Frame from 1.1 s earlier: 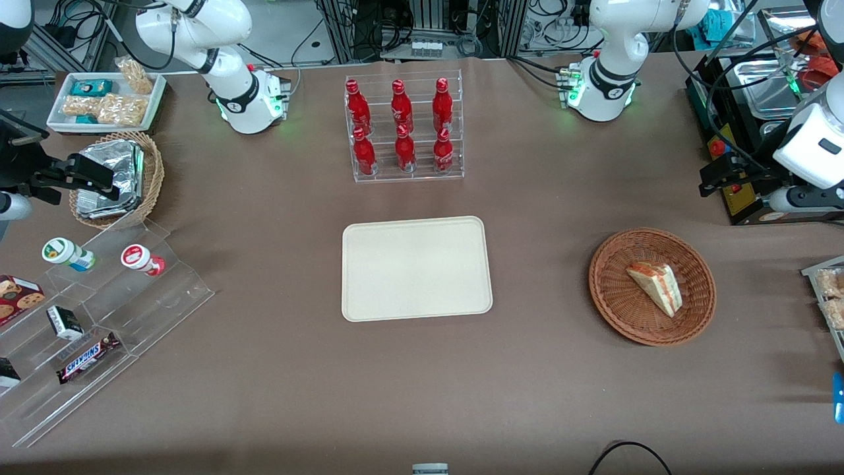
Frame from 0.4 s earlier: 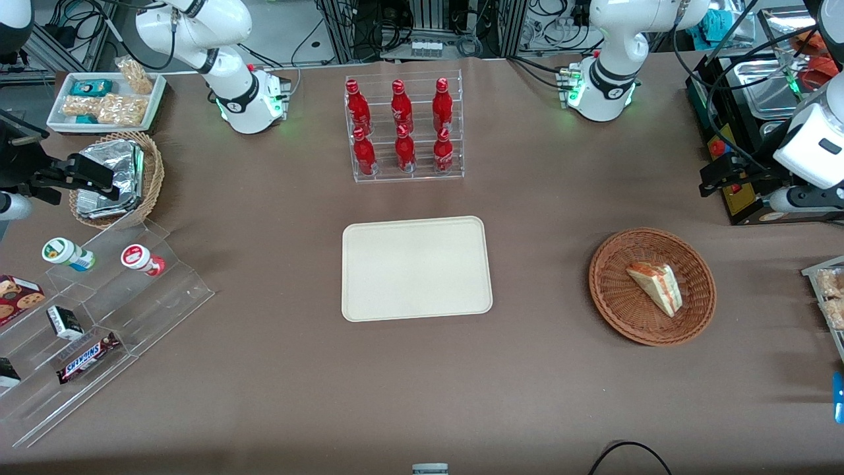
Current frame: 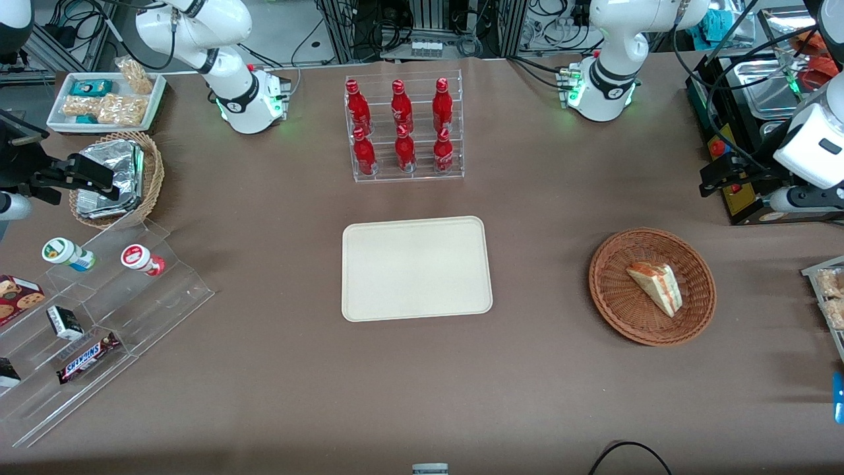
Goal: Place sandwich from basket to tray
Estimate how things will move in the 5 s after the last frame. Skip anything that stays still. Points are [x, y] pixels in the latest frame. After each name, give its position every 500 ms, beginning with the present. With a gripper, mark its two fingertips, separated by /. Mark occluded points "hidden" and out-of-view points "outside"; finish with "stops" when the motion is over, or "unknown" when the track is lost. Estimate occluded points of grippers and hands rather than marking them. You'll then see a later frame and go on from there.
wrapped triangular sandwich: [657, 286] [657, 286] [657, 286] [657, 286] [657, 286] [655, 285] [630, 280] [549, 277] [458, 276] [421, 272] [414, 270]
gripper: [703, 192]/[757, 190] [700, 193]/[754, 191] [680, 211]/[728, 208] [663, 249]/[705, 245] [655, 284]/[683, 265] [645, 288]/[664, 272] [648, 269]/[654, 265] [547, 263]/[553, 262] [447, 262]/[453, 261] [416, 255]/[421, 254] [406, 256]/[419, 254]

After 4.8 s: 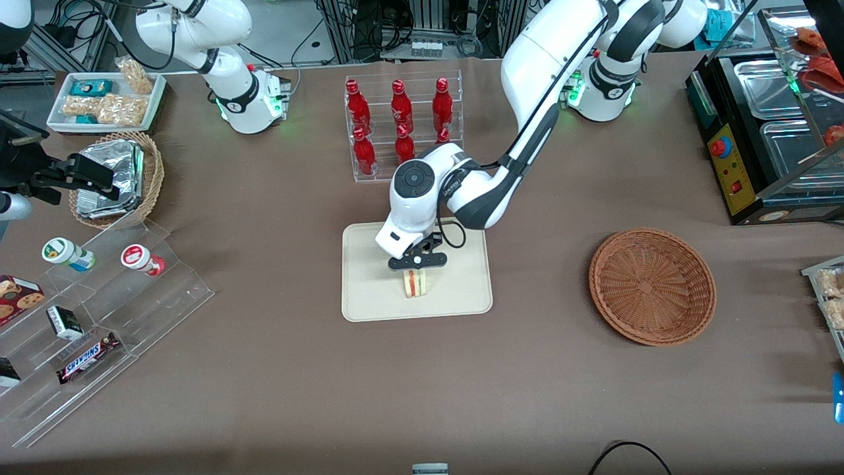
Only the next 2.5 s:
gripper: [410, 255]/[416, 254] [395, 257]/[426, 252] [434, 249]/[473, 239] [517, 259]/[558, 249] [598, 231]/[643, 228] [661, 202]/[712, 205]

